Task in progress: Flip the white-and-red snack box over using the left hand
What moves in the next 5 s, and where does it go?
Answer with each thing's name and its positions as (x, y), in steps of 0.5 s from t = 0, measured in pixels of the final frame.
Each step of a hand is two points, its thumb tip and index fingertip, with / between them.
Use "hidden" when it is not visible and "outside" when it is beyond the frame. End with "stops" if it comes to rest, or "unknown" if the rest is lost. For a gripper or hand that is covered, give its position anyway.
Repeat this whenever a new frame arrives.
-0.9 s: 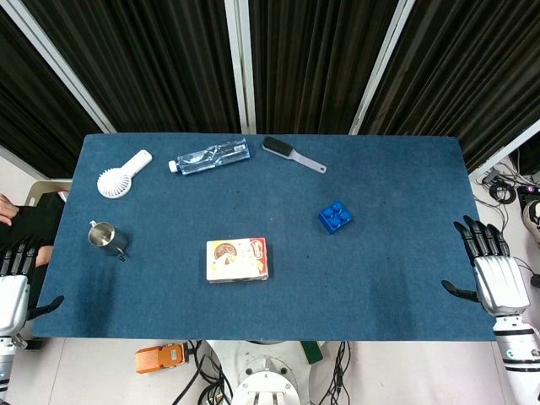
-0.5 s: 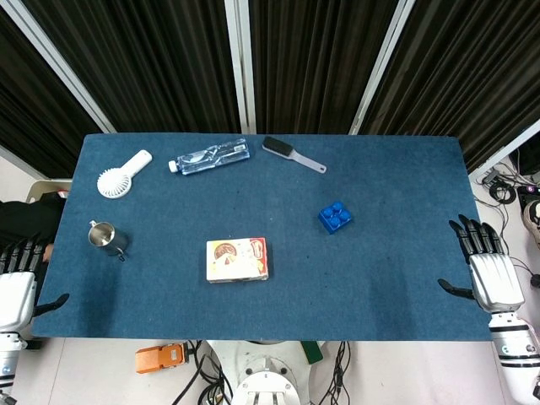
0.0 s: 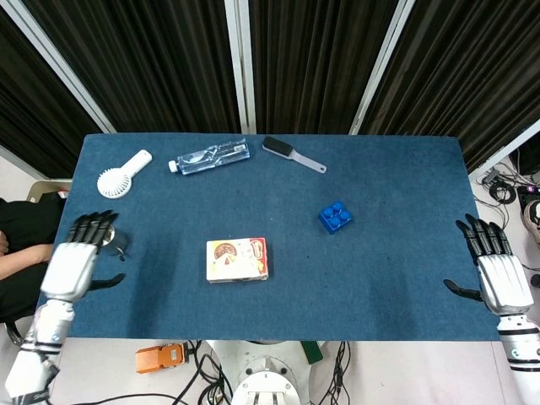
white-and-red snack box: (237, 260) (237, 260) (237, 260) (237, 260) (238, 258) (249, 249) (267, 236) (258, 232) (251, 229) (243, 226) (241, 226)
left robot hand: (125, 275)/(116, 214) (199, 270)/(213, 210) (236, 282)/(256, 227) (250, 277)/(261, 229) (257, 274)/(264, 231) (264, 267)/(273, 223) (280, 254)/(286, 207) (267, 250)/(272, 203) (255, 249)/(258, 198) (246, 248)/(247, 192) (238, 247)/(249, 191)
right robot hand: (445, 281)/(456, 221) (451, 284)/(463, 224) stops

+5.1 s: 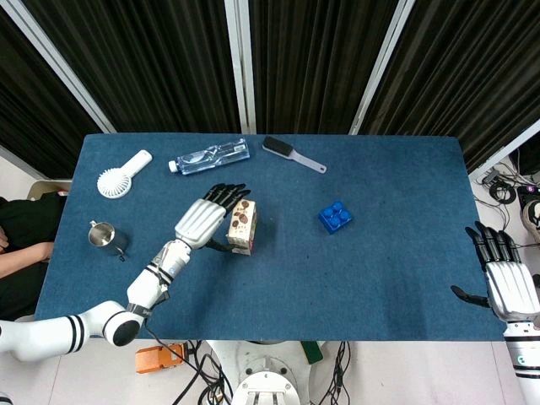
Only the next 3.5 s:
white-and-red snack box: (241, 226) (241, 226) (241, 226) (244, 225) (256, 221) (253, 227) (250, 229) (249, 230)
left robot hand: (236, 247)/(251, 191) (235, 246)/(260, 194) (237, 249)/(261, 198) (238, 244)/(254, 197) (246, 240)/(254, 190) (240, 244)/(245, 197) (224, 243)/(224, 191) (152, 247)/(144, 191)
right robot hand: (451, 287)/(466, 228) (453, 287)/(467, 227) (455, 287)/(470, 228) (454, 288)/(469, 229) (453, 287)/(468, 228) (455, 288)/(471, 228) (459, 286)/(474, 227) (460, 284)/(477, 224)

